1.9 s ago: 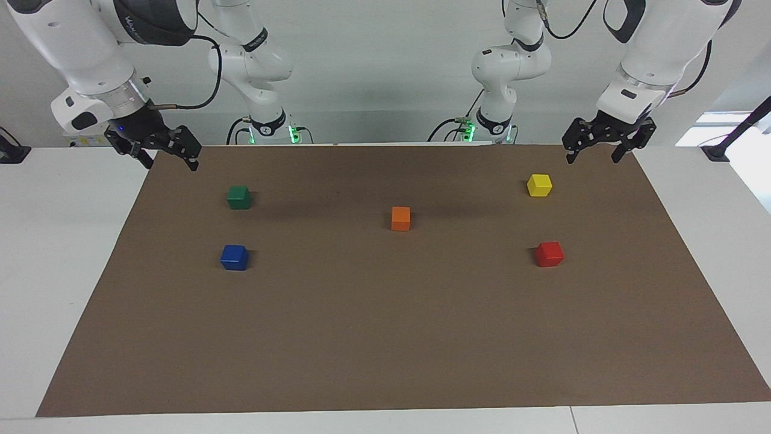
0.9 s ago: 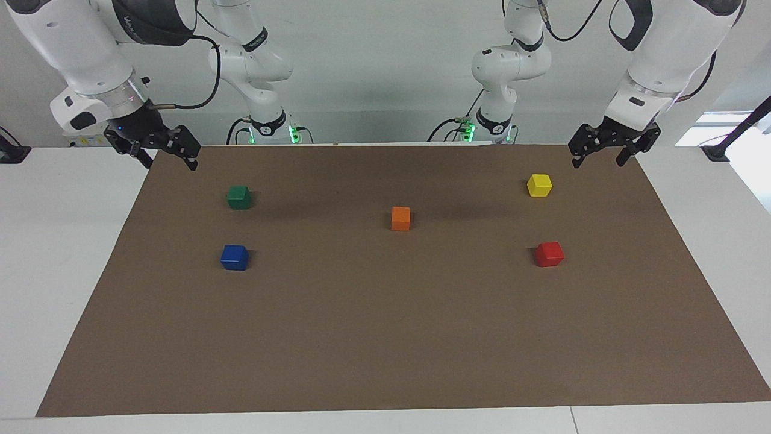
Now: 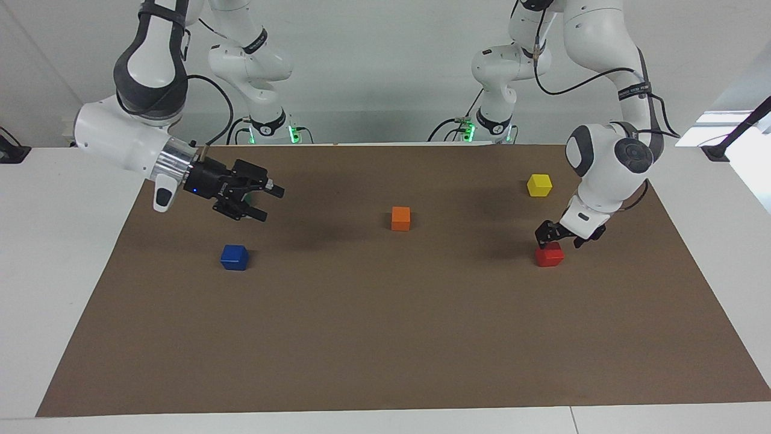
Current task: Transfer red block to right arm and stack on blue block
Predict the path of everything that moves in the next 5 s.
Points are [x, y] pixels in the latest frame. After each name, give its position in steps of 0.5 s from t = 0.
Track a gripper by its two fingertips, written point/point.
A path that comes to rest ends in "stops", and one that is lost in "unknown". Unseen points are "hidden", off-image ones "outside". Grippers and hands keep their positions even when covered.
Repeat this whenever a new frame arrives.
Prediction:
red block: [549, 254] [549, 254] [549, 254] [555, 199] [499, 126] [463, 140] [426, 145] [414, 147] [413, 152] [413, 161] [413, 165]
robot's left gripper: [544, 246]/[576, 245] [537, 256]/[568, 254] [538, 257]/[556, 256] [542, 212]/[559, 207] [496, 128]/[506, 117] [450, 156]/[449, 138] [433, 162]/[424, 143] [412, 163]/[404, 144] [410, 172]/[402, 154] [411, 180]/[402, 163] [413, 184]/[403, 166]
robot's right gripper: [267, 217]/[283, 195] [328, 197]/[322, 170] [365, 182]/[345, 161] [396, 170]/[373, 150] [409, 171]/[387, 152] [412, 173]/[391, 154] [416, 174]/[396, 155] [417, 176]/[397, 156] [420, 177]/[401, 157] [423, 181]/[413, 170] [424, 184]/[414, 173]

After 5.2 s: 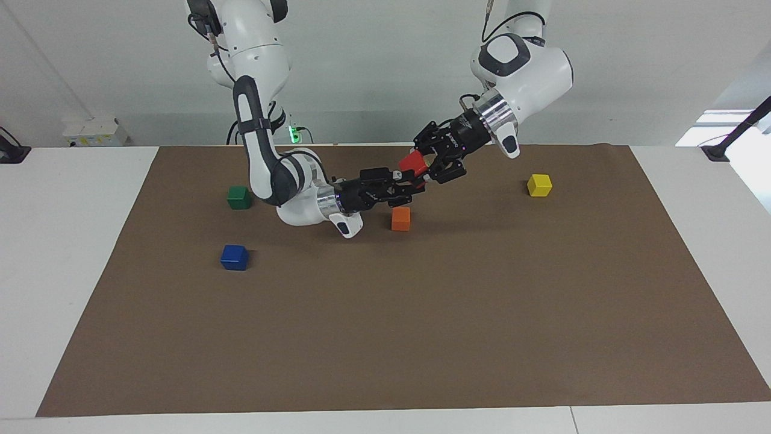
red block: [413, 165] [423, 162] [426, 163] [386, 147] [320, 143] [252, 157] [212, 181] [192, 212] [196, 235] [208, 241] [217, 241]
robot's left gripper: [413, 184]/[404, 167] [424, 181]/[406, 153] [457, 176]/[441, 148] [514, 192]/[498, 166] [546, 193]/[546, 172] [566, 200]/[584, 181] [575, 210]/[605, 195] [559, 179]/[595, 169] [552, 178]/[588, 170] [552, 181]/[588, 173] [551, 184]/[587, 176]
robot's right gripper: [425, 185]/[415, 174] [435, 179]/[425, 168] [435, 180]/[427, 171] [392, 159]/[391, 148] [312, 152]/[321, 143] [236, 168]/[254, 165] [179, 180]/[203, 182] [166, 224]/[191, 226] [182, 247]/[205, 248] [193, 248]/[215, 250] [202, 250]/[222, 251]

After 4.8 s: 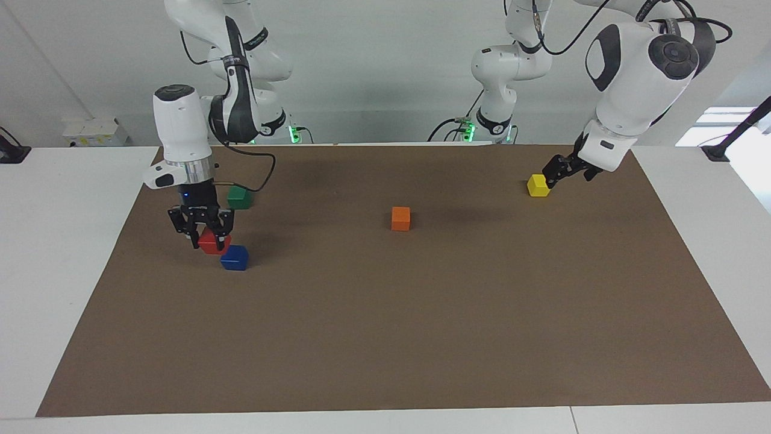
robot's right gripper: [198, 248]/[219, 249] [207, 252]/[227, 253] [210, 255]/[230, 257] [211, 256]/[231, 258] [211, 256]/[231, 258] [212, 256]/[231, 258] [209, 254]/[235, 257] [204, 240]/[239, 244] [197, 182]/[234, 187] [160, 174]/[200, 176] [158, 176]/[198, 177]

